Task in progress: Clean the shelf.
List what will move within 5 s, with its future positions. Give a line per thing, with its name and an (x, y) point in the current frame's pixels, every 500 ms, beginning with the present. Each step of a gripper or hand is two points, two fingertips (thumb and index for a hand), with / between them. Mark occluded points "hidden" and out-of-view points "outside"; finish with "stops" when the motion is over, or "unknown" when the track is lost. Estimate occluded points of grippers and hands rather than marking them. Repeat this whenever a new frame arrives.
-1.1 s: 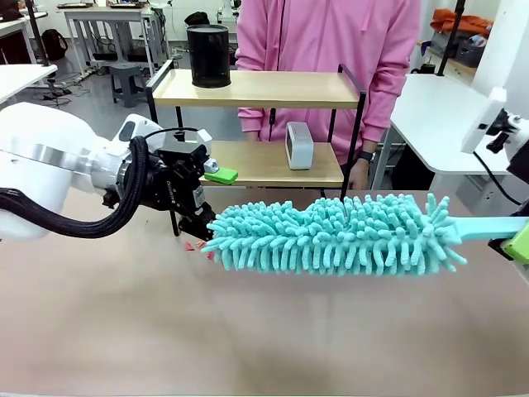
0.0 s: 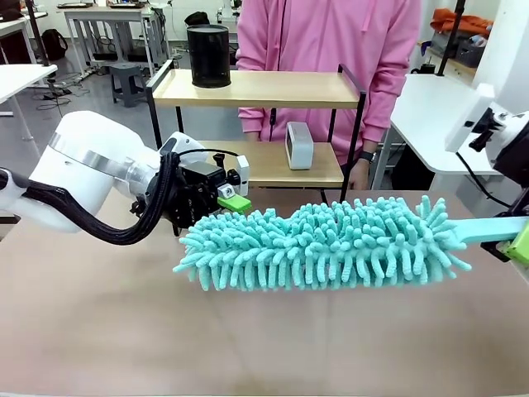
turquoise microfiber duster: (370, 242) (370, 243) (370, 244) (370, 245) (370, 246) (370, 247) (370, 249) (358, 250) (299, 209) (196, 141) (107, 106)
hand on the left: (257, 165)/(252, 180) (256, 165)/(252, 180) (256, 165)/(251, 180) (256, 165)/(251, 180) (256, 165)/(251, 180) (257, 165)/(252, 180) (257, 165)/(252, 180) (255, 165)/(250, 181) (251, 167)/(247, 183) (248, 169)/(244, 185) (247, 169)/(243, 186)
robot's left gripper: (247, 213)/(253, 266) (234, 206)/(248, 268) (233, 231)/(244, 295) (244, 269)/(245, 274) (244, 268)/(246, 274) (243, 264)/(246, 275) (244, 264)/(247, 275) (241, 274)/(243, 283) (199, 233)/(202, 241) (117, 159)/(122, 166) (27, 64)/(33, 72)
robot's right gripper: (515, 264)/(524, 259) (509, 264)/(518, 259) (511, 261)/(520, 256) (512, 261)/(521, 256) (513, 261)/(522, 256) (512, 261)/(521, 256) (503, 264)/outside (483, 230)/outside (522, 195)/outside (500, 199)/(523, 161) (503, 196)/(527, 157)

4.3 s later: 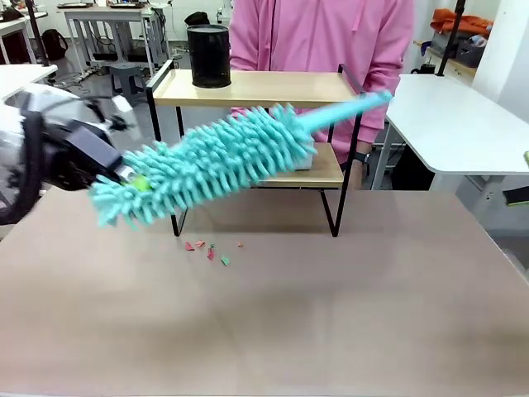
turquoise microfiber duster: (231, 156) (143, 120) (54, 85) (45, 113) (72, 153) (73, 148) (73, 147) (74, 146) (83, 124) (119, 64) (200, 51)
hand on the left: (248, 169)/(244, 185) (247, 169)/(243, 186) (246, 169)/(242, 186) (207, 159)/(203, 169) (154, 140)/(151, 145) (114, 115)/(116, 127) (118, 122)/(112, 122) (121, 121)/(113, 119) (131, 113)/(124, 113) (175, 103)/(173, 109) (224, 105)/(228, 114)
hand on the right: (347, 187)/(350, 198) (347, 187)/(350, 198) (346, 187)/(350, 198) (346, 187)/(350, 198) (346, 186)/(349, 198) (345, 185)/(349, 197) (344, 184)/(347, 196) (341, 183)/(345, 194) (339, 181)/(343, 192) (335, 179)/(339, 191) (334, 180)/(338, 192)
robot's left gripper: (150, 188)/(155, 196) (66, 104)/(72, 111) outside/(1, 79) (49, 134)/(50, 143) (66, 157)/(66, 165) (65, 154)/(65, 163) (65, 154)/(65, 163) (59, 139)/(60, 177) (53, 135)/(54, 176) outside (86, 149)/(96, 213)
robot's right gripper: (504, 200)/(526, 161) (502, 196)/(526, 157) (503, 196)/(527, 157) (503, 196)/(527, 157) (503, 196)/(527, 157) (503, 196)/(527, 157) (503, 196)/(527, 157) (503, 196)/(527, 157) (503, 196)/(527, 157) (503, 196)/(526, 157) (403, 181)/(431, 138)

